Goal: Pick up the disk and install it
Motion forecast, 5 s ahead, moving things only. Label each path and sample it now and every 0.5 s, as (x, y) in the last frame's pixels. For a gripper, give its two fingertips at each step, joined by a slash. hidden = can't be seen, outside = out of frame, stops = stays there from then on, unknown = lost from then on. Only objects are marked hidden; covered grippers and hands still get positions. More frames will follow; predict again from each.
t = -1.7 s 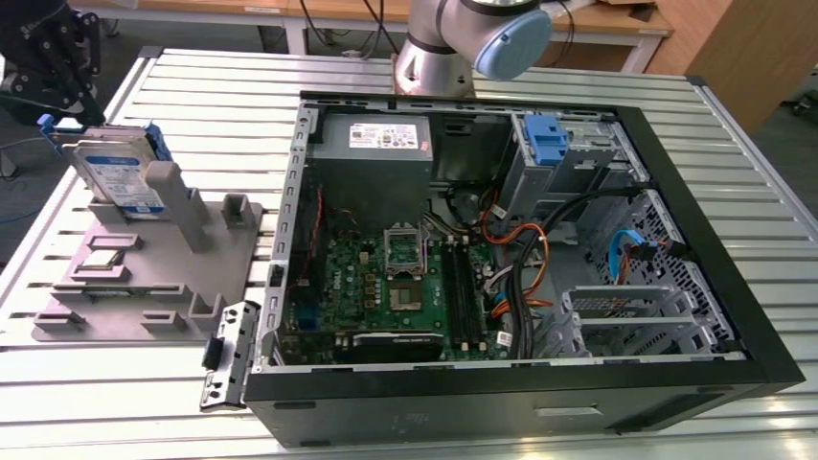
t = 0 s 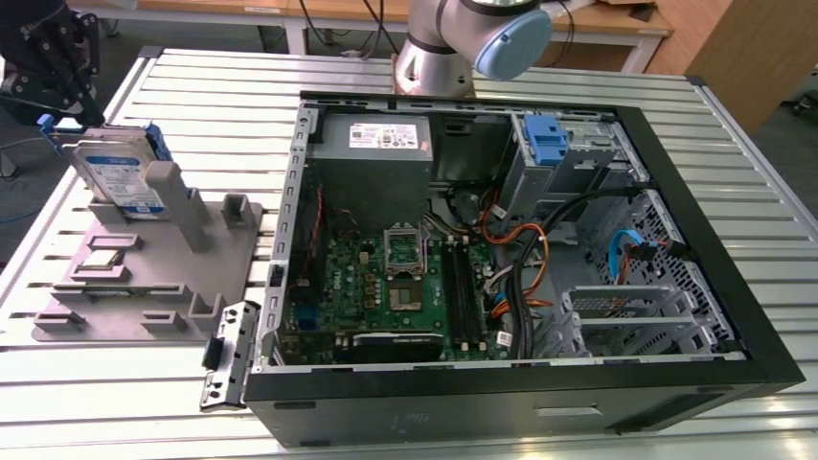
gripper: (94, 124)/(93, 124) (99, 117)/(87, 131) (103, 110)/(82, 136) (104, 107)/(79, 138) (107, 113)/(83, 144) (111, 120)/(87, 150) (114, 126)/(92, 157) (118, 130)/(96, 161) stops

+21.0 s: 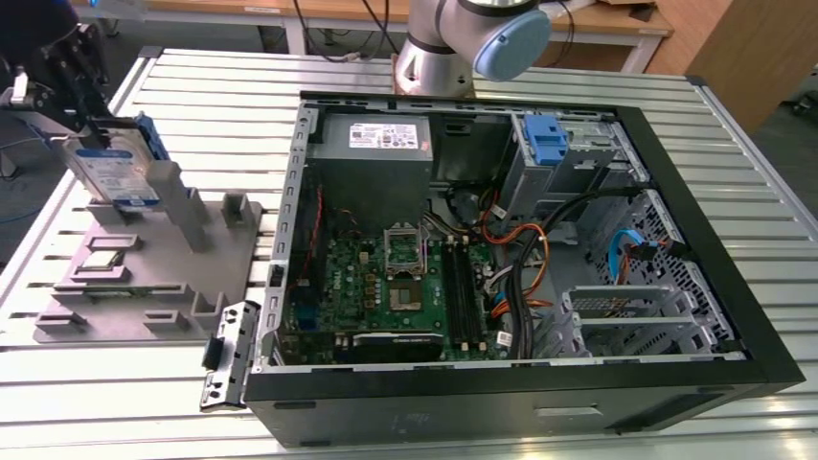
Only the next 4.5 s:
hard disk in blue caddy: (111, 161) (107, 154) (104, 149) (103, 147) (101, 145) (100, 143) (98, 140) (95, 135) (93, 131) (90, 126)
gripper: (107, 131)/(98, 147) (102, 122)/(93, 138) (95, 111)/(85, 127) (93, 107)/(83, 123) (92, 107)/(83, 123) (92, 107)/(83, 123) (90, 103)/(80, 119) (82, 91)/(72, 107) stops

